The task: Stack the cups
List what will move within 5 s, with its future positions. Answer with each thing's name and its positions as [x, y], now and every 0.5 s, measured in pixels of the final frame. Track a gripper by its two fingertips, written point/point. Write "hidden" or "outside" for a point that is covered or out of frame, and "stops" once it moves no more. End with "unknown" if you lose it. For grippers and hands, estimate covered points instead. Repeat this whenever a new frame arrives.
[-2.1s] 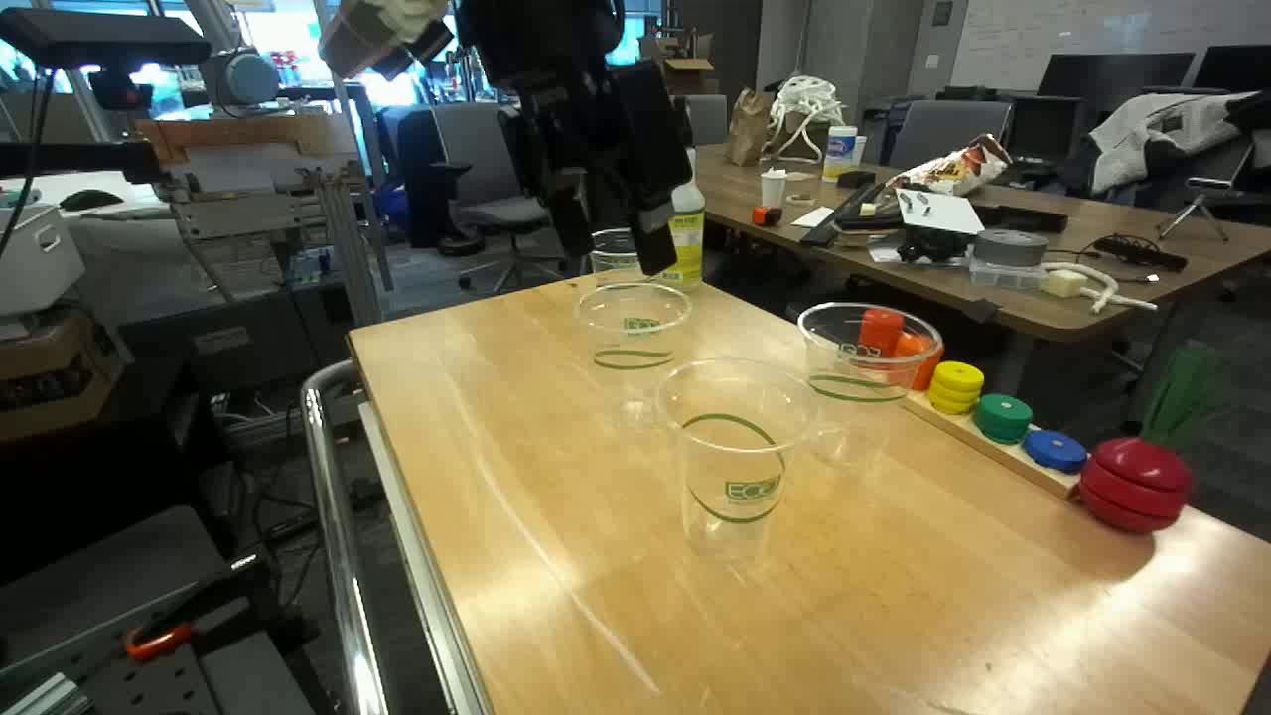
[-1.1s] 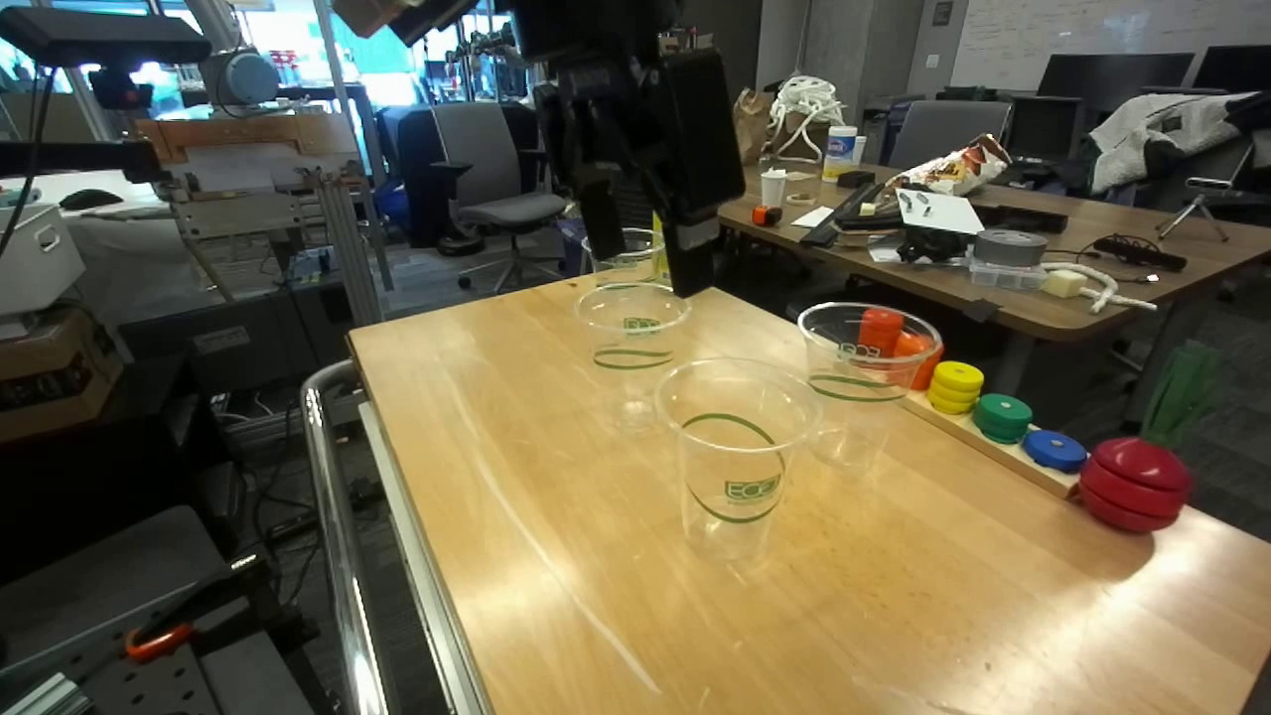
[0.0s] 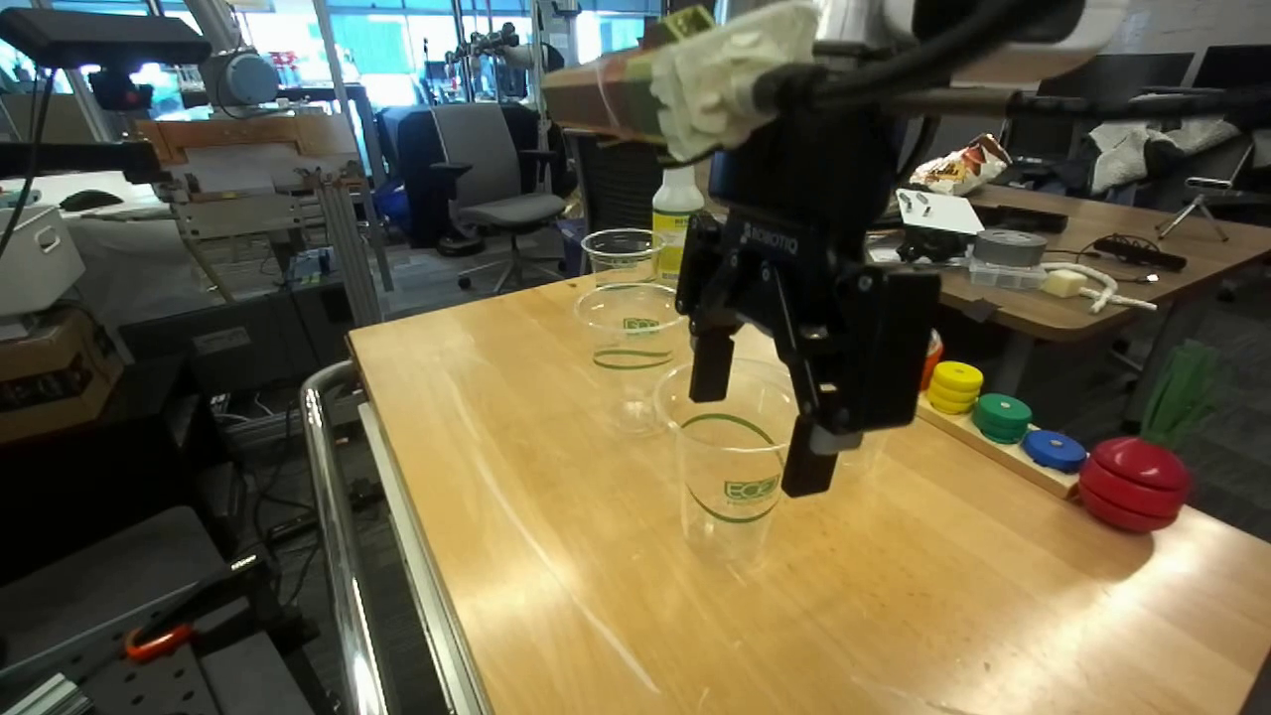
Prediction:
clear plastic cup: [733, 455] [733, 455] [730, 444] [705, 440] [719, 339] [822, 190] [893, 195] [896, 233] [869, 247] [848, 269] [848, 322]
gripper: [805, 490]/[709, 406] [773, 518]/[732, 457] [750, 467]/[747, 460] [719, 470]/[717, 463] [726, 357]/[722, 351] [887, 85]/[880, 84] [924, 168]/[918, 166] [987, 207]/[979, 204] [943, 214]/[936, 210] [898, 238]/[892, 234] [888, 276]/[872, 266]

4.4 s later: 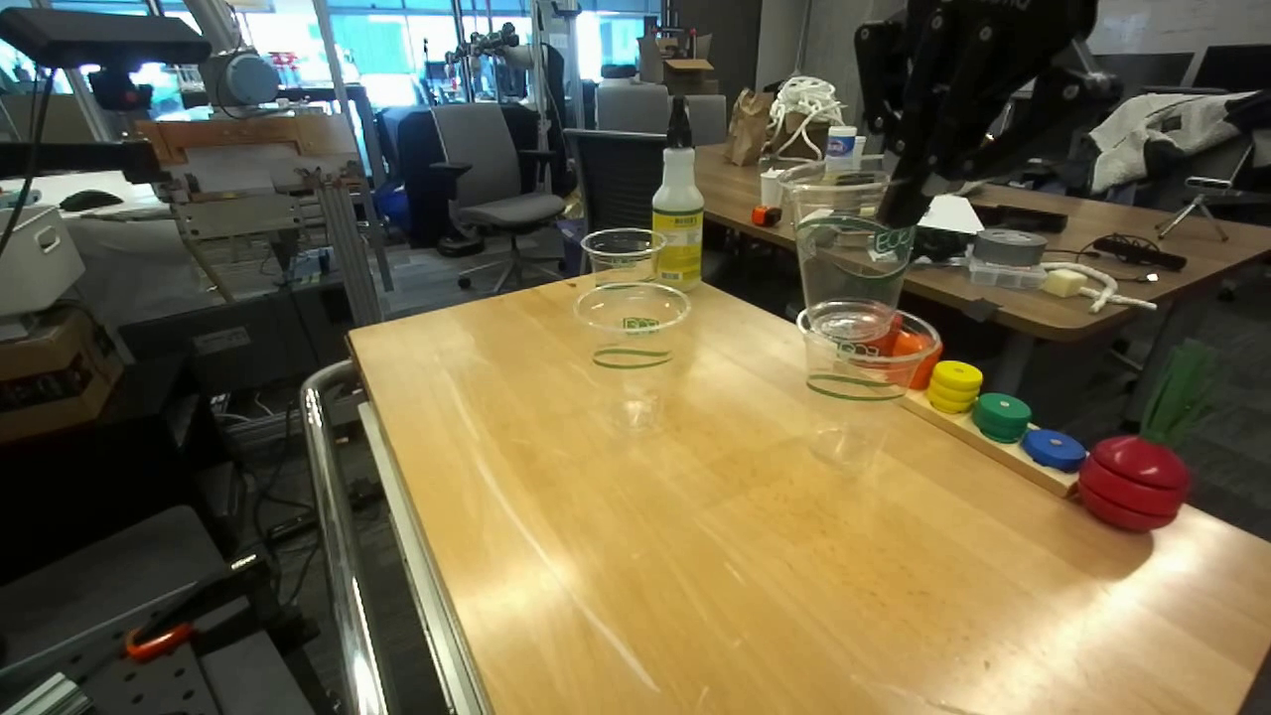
clear plastic cup: [848, 258] [848, 311] [848, 364] [854, 374] [860, 377] [860, 377] [860, 377] [862, 377] [866, 373] [849, 245] [759, 228]
clear plastic cup: [860, 383] [854, 381] [849, 380] [854, 381] [860, 383] [860, 383] [860, 383] [862, 383] [866, 381] [849, 255] [759, 237]
gripper: [903, 234]/[897, 230] [886, 267]/[877, 262] [928, 305]/[859, 260] [987, 333]/[871, 260] [995, 358]/[881, 285] [988, 402]/[881, 323] [954, 406]/[899, 363] [921, 385]/[912, 378] [924, 376]/[915, 369] [919, 223]/[909, 217] [760, 113]/[752, 109]

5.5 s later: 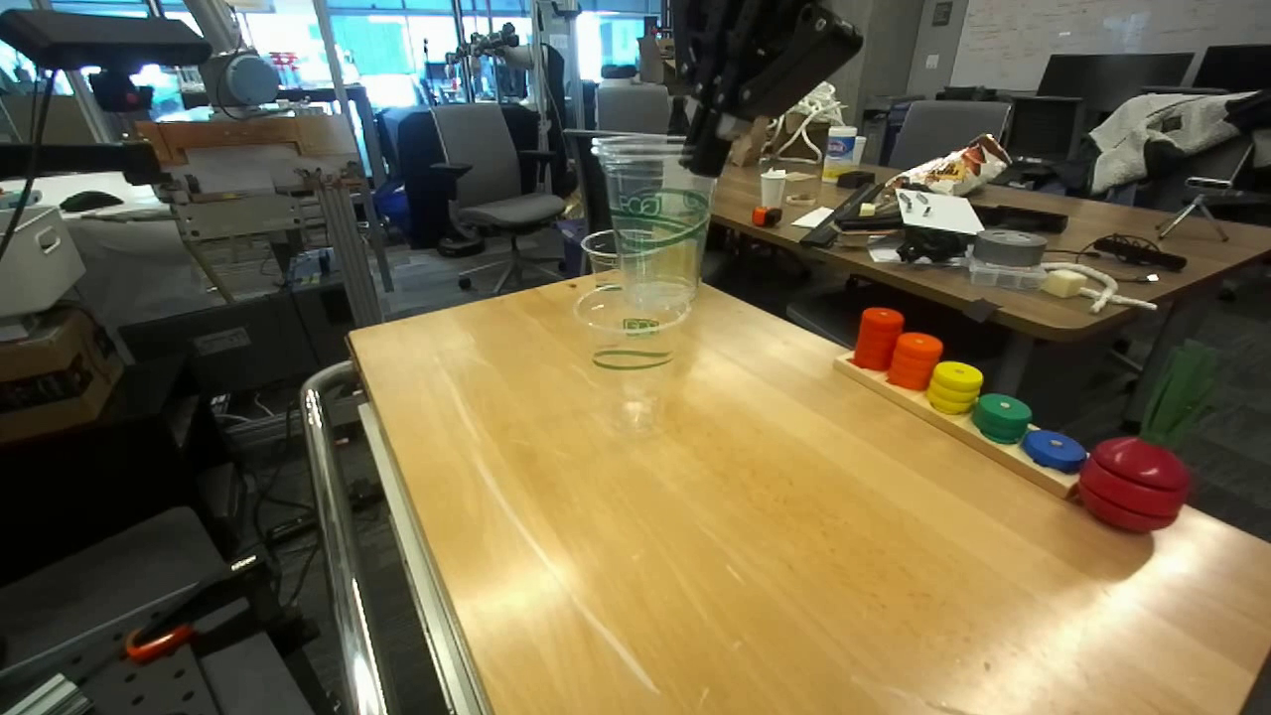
clear plastic cup: [657, 219] [650, 252] [635, 285] [635, 346] stops
clear plastic cup: [657, 226] [650, 260] [635, 292] [635, 352] stops
gripper: [705, 180]/[698, 176] [698, 229]/[691, 224] [680, 266]/[673, 260] [717, 286]/[662, 244] [813, 279]/[716, 238] [779, 198]/[688, 185] [730, 212]/[649, 194] [690, 243]/[616, 222] [682, 257]/[610, 237] [675, 276]/[638, 266] [667, 267]/[662, 265]

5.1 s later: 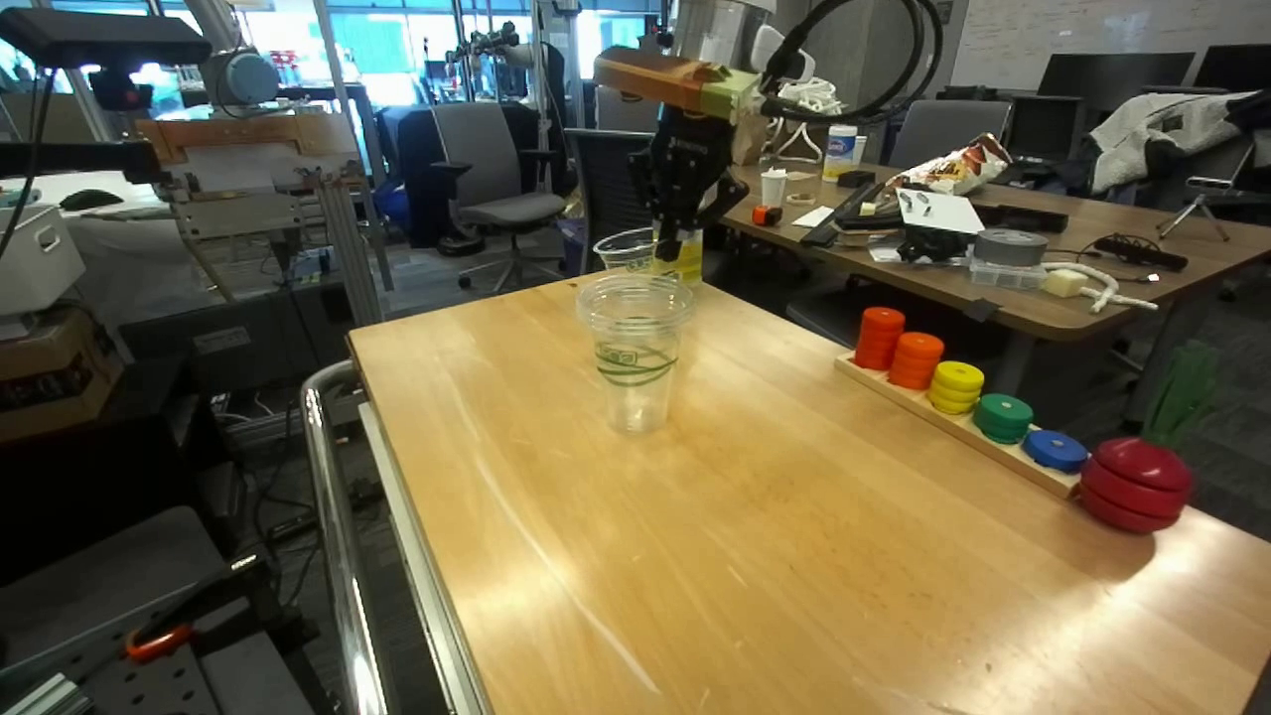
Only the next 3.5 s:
clear plastic cup: [639, 278] [641, 218] [643, 157] [641, 183] [627, 233] [634, 306] [639, 336] [639, 336]
gripper: [670, 264]/[665, 262] [691, 193]/[686, 191] [681, 71]/[676, 68] [676, 141]/[671, 137] [656, 214]/[652, 210] [660, 237]/[651, 228] [710, 284]/[659, 235] [744, 317]/[678, 254]

